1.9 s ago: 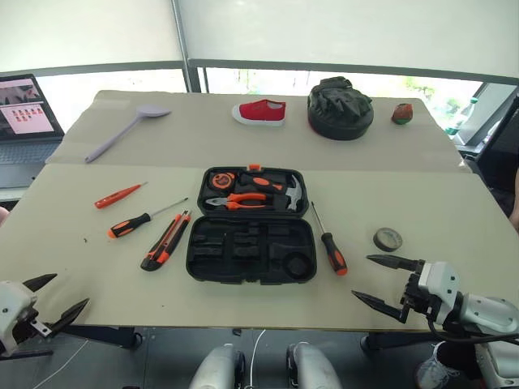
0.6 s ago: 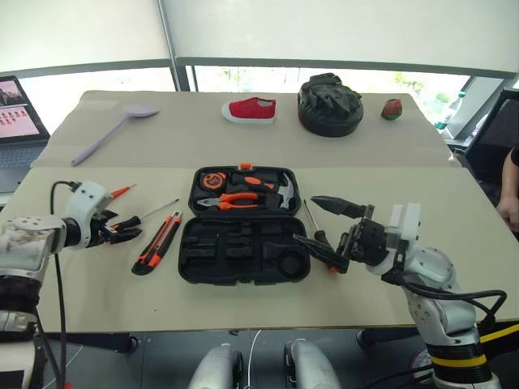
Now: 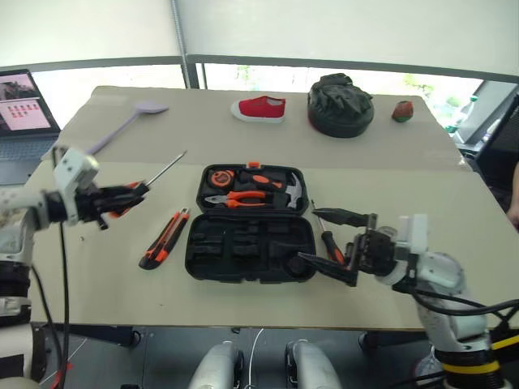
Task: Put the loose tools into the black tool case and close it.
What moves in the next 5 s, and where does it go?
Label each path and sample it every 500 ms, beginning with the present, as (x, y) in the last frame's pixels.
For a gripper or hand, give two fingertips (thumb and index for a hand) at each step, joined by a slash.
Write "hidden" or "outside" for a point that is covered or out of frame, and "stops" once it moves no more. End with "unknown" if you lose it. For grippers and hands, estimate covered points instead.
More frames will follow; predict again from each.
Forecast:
black and orange screwdriver: (144, 186) (237, 220) (243, 227) (244, 225) (247, 226) (247, 227) (247, 227) (247, 228) (242, 228) stops
black and orange screwdriver: (328, 238) (327, 237) (329, 238) (331, 239) (333, 240) (332, 240) (332, 241) (331, 240) (340, 213) (299, 223) (267, 236)
left gripper: (135, 189)/(144, 198) (230, 216)/(229, 225) (237, 223)/(233, 231) (243, 220)/(241, 226) (250, 222)/(249, 227) (224, 212)/(237, 234) (224, 226)/(230, 268) (229, 220)/(235, 265) (226, 213)/(232, 256) (196, 225)/(204, 266) (184, 231)/(193, 271)
right gripper: (312, 211)/(298, 254) (336, 191)/(319, 233) (323, 194)/(309, 232) (325, 195)/(311, 232) (328, 201)/(313, 235) (379, 256)/(355, 281) (374, 243)/(347, 261) (350, 245)/(329, 262) (352, 218)/(340, 230) (309, 222)/(305, 231) (277, 231)/(276, 239)

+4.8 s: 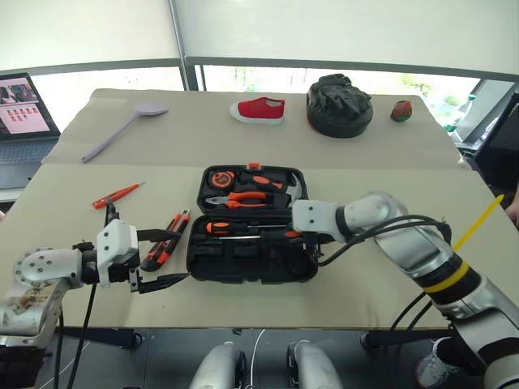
black and orange screwdriver: (267, 236) (266, 236) (264, 236) (259, 236) (256, 237) (262, 237) stops
orange voltage tester pen: (117, 195) (114, 196) (111, 197) (107, 199) (104, 201) (115, 196) (114, 197) (118, 197) (124, 197) (145, 193) (173, 211)
orange and black utility knife: (165, 241) (163, 241) (160, 242) (156, 244) (154, 246) (163, 241) stops
left gripper: (182, 234)/(190, 274) (187, 226)/(197, 266) (192, 221)/(203, 260) (192, 221)/(203, 258) (149, 228)/(166, 260) (40, 254)/(74, 263) (95, 206)/(110, 207) (118, 194)/(127, 195) (124, 195)/(131, 196) (143, 192)/(151, 196) (171, 208)/(175, 215)
right gripper: (277, 231)/(277, 240) (275, 230)/(275, 237) (268, 230)/(268, 235) (254, 230)/(254, 235) (268, 224)/(265, 235) (325, 215)/(310, 246) (317, 196)/(296, 234) (320, 191)/(298, 229) (330, 191)/(306, 228) (338, 192)/(313, 231) (325, 203)/(305, 244)
person's hand: (508, 215)/(517, 226) (507, 214)/(517, 226) (504, 211)/(514, 224) (496, 206)/(508, 219) (494, 205)/(509, 224) (506, 215)/(515, 230) (508, 220)/(517, 232) outside outside outside outside

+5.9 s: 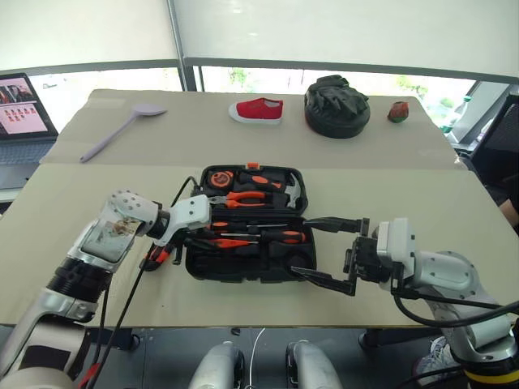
left gripper: (221, 237)/(219, 248) (221, 233)/(219, 250) (230, 229)/(228, 236) (235, 237)/(234, 241) (228, 233)/(228, 238) (196, 218)/(203, 233) (206, 214)/(215, 254) (159, 237)/(176, 268) (89, 248)/(118, 264) (133, 234)/(156, 246) (171, 236)/(184, 247)
right gripper: (302, 223)/(290, 268) (301, 224)/(289, 270) (297, 227)/(286, 273) (299, 223)/(286, 266) (329, 231)/(311, 270) (414, 255)/(385, 280) (407, 235)/(383, 262) (356, 222)/(341, 256) (321, 217)/(308, 259) (316, 216)/(303, 259) (317, 213)/(304, 257)

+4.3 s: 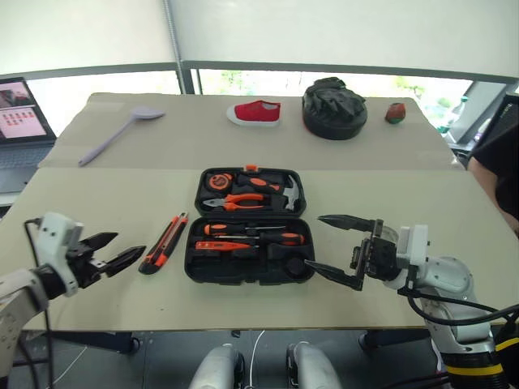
orange and black utility knife: (164, 243) (163, 242) (198, 248) (233, 263) (231, 264) (233, 265) (236, 266) stops
left gripper: (118, 233)/(146, 247) (155, 235)/(172, 244) (196, 239)/(202, 254) (228, 255)/(227, 273) (228, 257)/(226, 277) (234, 249)/(230, 259) (240, 254)/(238, 260) (248, 263)/(247, 267) (238, 240)/(240, 257) (219, 220)/(222, 252) (229, 222)/(232, 260)
right gripper: (317, 217)/(304, 261) (315, 213)/(301, 257) (325, 215)/(313, 259) (329, 221)/(316, 266) (328, 223)/(315, 268) (328, 226)/(315, 270) (330, 229)/(315, 271) (334, 231)/(319, 270) (402, 264)/(376, 294) (471, 302)/(433, 322) (429, 271)/(407, 289)

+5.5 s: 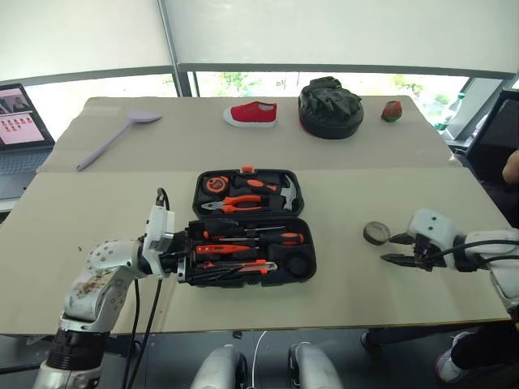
black and orange screwdriver: (241, 230) (241, 230) (241, 230) (241, 230) (242, 230) (242, 231) (241, 231) (239, 234) (241, 244) stops
black and orange screwdriver: (263, 239) (262, 239) (263, 239) (263, 238) (264, 238) (265, 240) (263, 239) (262, 242) (264, 254) stops
orange voltage tester pen: (225, 249) (224, 249) (224, 249) (225, 249) (225, 249) (225, 249) (223, 250) (222, 252) (221, 263) stops
orange and black utility knife: (237, 269) (236, 269) (237, 269) (237, 269) (237, 269) (238, 270) (236, 270) (235, 273) (234, 285) stops
roll of black tape: (376, 233) (375, 232) (371, 229) (321, 236) (302, 257) (300, 266) (297, 265) (296, 270) (298, 285) stops
black tool case: (250, 230) (250, 230) (250, 230) (250, 230) (251, 229) (251, 230) (249, 230) (248, 232) (250, 243) stops
left gripper: (239, 224)/(242, 268) (238, 227)/(243, 271) (237, 230)/(243, 274) (235, 237)/(244, 282) (236, 241)/(242, 287) (231, 242)/(238, 287) (175, 210)/(187, 225) (189, 217)/(193, 221) (195, 231)/(197, 234) (187, 202)/(191, 206) (203, 208)/(204, 211)
right gripper: (388, 240)/(380, 257) (383, 233)/(377, 247) (369, 231)/(365, 239) (320, 240)/(314, 251) (303, 259)/(299, 271) (299, 260)/(303, 283) (318, 220)/(317, 229) (304, 218)/(303, 223) (307, 233)/(306, 237) (308, 203)/(307, 207) (297, 211)/(296, 216)
person's hand: outside outside (496, 206)/(509, 222) (501, 206)/(511, 221) (507, 212)/(516, 225) outside (504, 213)/(515, 228) outside outside outside outside

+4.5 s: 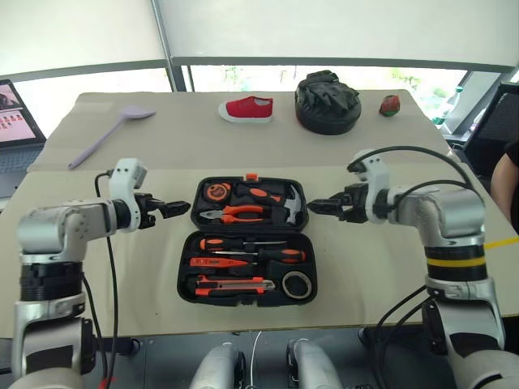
black and orange screwdriver: (240, 244) (239, 241) (242, 230) (235, 236) hidden hidden hidden hidden hidden hidden hidden
black and orange screwdriver: (263, 254) (262, 252) (264, 238) (258, 245) hidden hidden hidden hidden hidden hidden hidden
orange voltage tester pen: (221, 263) (221, 260) (225, 246) (217, 254) hidden hidden hidden hidden hidden hidden hidden
orange and black utility knife: (233, 285) (232, 284) (238, 267) (230, 276) hidden hidden hidden hidden hidden hidden hidden
roll of black tape: (297, 285) (296, 283) (299, 265) (292, 273) hidden hidden hidden hidden hidden hidden hidden
black tool case: (248, 243) (247, 241) (252, 224) (243, 226) (247, 260) (247, 250) (247, 240) (248, 233) stops
left gripper: (187, 202)/(191, 206) (203, 208)/(204, 211) (204, 196)/(205, 201) (182, 206)/(183, 211) (152, 241)/(171, 263) (166, 239)/(179, 254) (181, 237)/(187, 246) (184, 217)/(186, 222) (225, 208)/(227, 212) (260, 215)/(261, 219) (262, 216)/(264, 219)
right gripper: (308, 203)/(307, 207) (297, 211)/(296, 216) (302, 196)/(302, 200) (309, 206)/(307, 211) (339, 223)/(329, 254) (322, 226)/(316, 247) (306, 230)/(303, 239) (303, 235)/(302, 238) (308, 247)/(307, 249) (297, 248)/(296, 251) (288, 244)/(287, 247)

